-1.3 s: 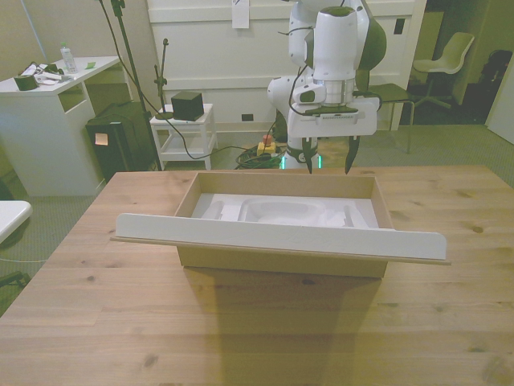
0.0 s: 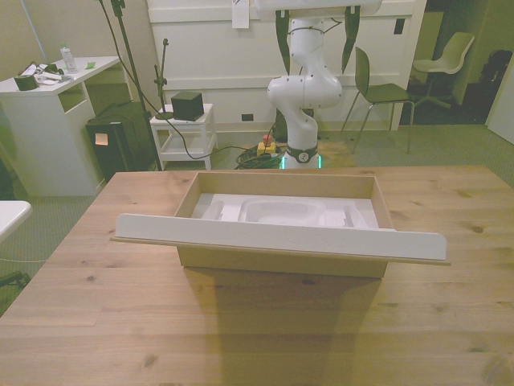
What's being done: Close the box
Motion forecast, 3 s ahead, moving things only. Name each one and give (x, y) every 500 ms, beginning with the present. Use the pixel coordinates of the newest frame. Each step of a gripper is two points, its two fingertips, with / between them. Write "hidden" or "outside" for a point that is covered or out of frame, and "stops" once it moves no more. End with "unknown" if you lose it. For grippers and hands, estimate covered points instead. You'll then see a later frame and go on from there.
brown cardboard box with hinged lid: (282, 228) (282, 228) (282, 228) (282, 228) (282, 228) (283, 209) (284, 201)
gripper: (291, 69)/(341, 66) (270, 56)/(336, 55) (243, 133)/(315, 136) (249, 202)/(326, 210) (256, 281)/(333, 294) (270, 211)/(340, 217) (296, 116)/(353, 110)

